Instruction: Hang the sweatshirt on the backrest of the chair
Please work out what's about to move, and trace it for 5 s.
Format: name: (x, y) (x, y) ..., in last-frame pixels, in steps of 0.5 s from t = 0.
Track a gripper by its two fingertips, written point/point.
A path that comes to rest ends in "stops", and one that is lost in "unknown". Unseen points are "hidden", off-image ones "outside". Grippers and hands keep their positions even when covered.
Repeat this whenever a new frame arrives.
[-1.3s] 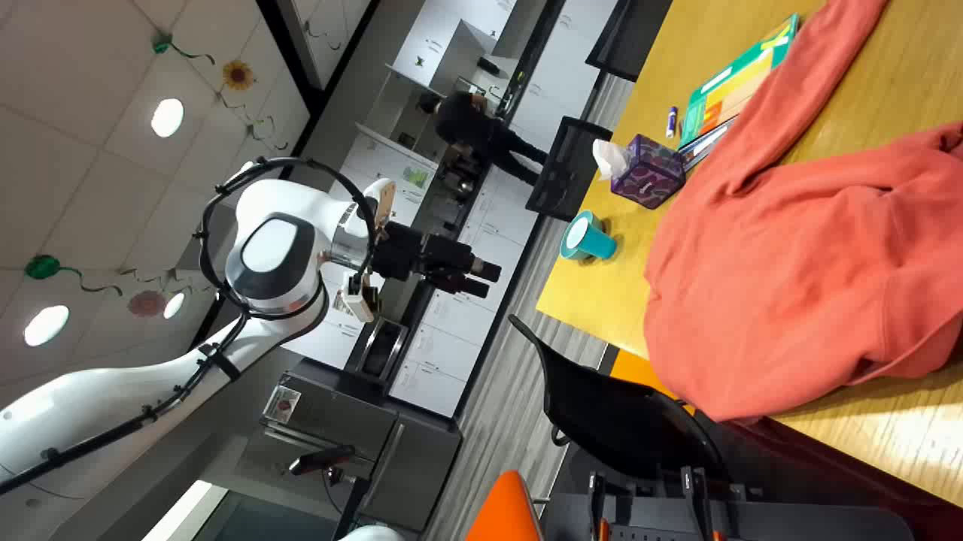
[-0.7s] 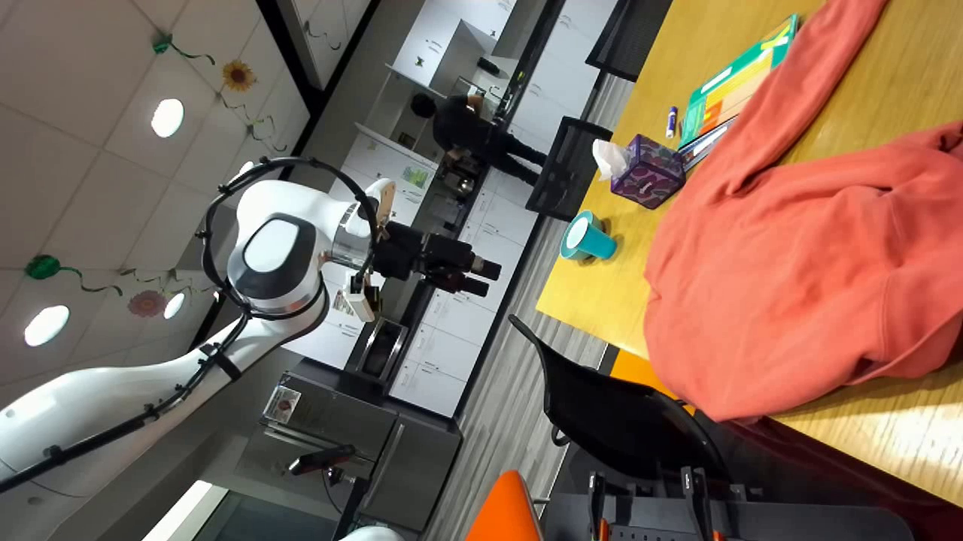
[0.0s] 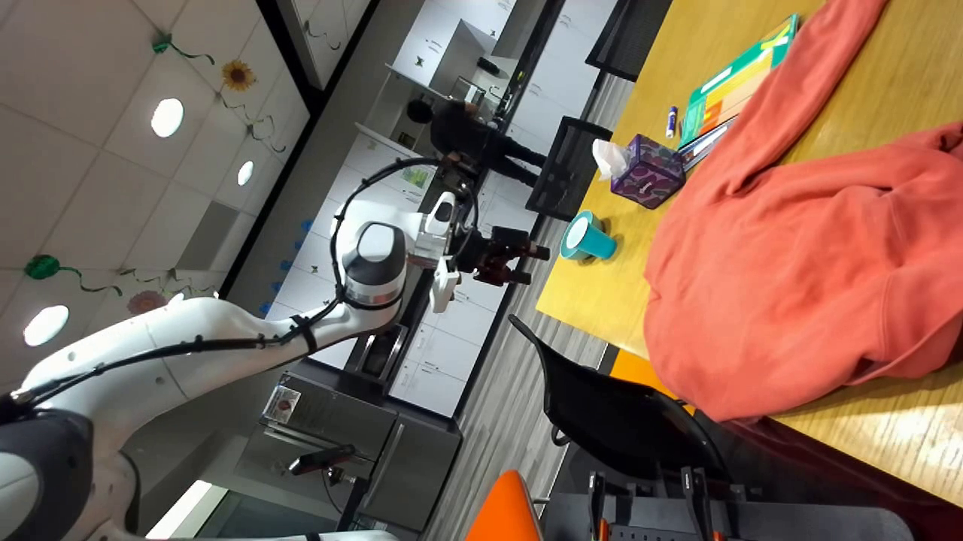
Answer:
coral red sweatshirt: (807, 255) (807, 255) (807, 255) (807, 255) (807, 255) (807, 255) (807, 255) (807, 255) (788, 257) (740, 269) (678, 295)
gripper: (548, 254)/(530, 278) (588, 264)/(567, 286) (593, 265)/(572, 287) (609, 278)/(587, 299) (633, 276)/(610, 296) (657, 274)/(633, 293) (672, 279)/(653, 293) (672, 279)/(667, 283) (655, 284)/(653, 286) (587, 301)/(586, 303) (530, 310)/(529, 312)

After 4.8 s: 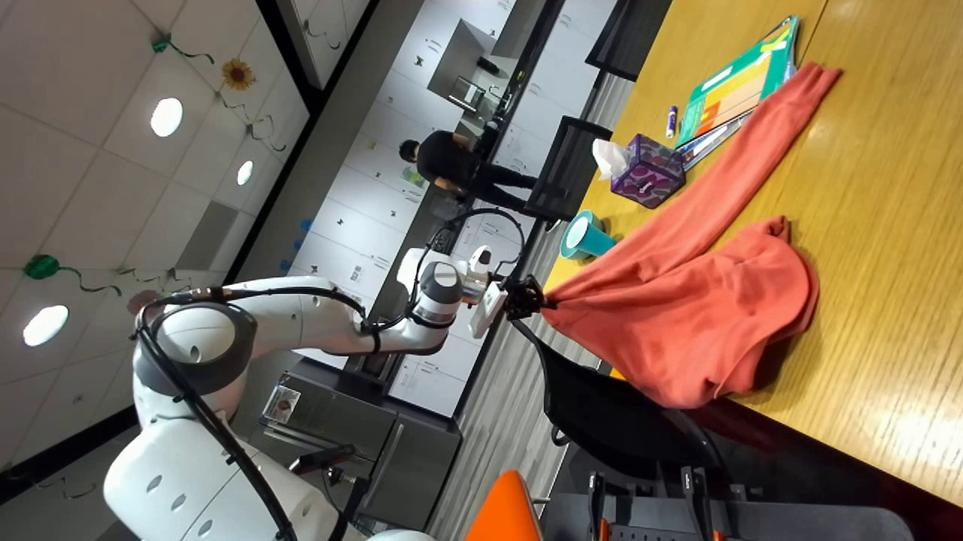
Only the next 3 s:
coral red sweatshirt: (703, 283) (641, 315) (582, 332) (560, 342) (542, 352) (545, 357) (565, 349)
gripper: (553, 306)/(551, 309) (496, 314)/(495, 316) (430, 324)/(429, 326) (379, 340)/(379, 344) (392, 379)/(392, 382) (438, 405)/(437, 408) (456, 403)/(446, 423)

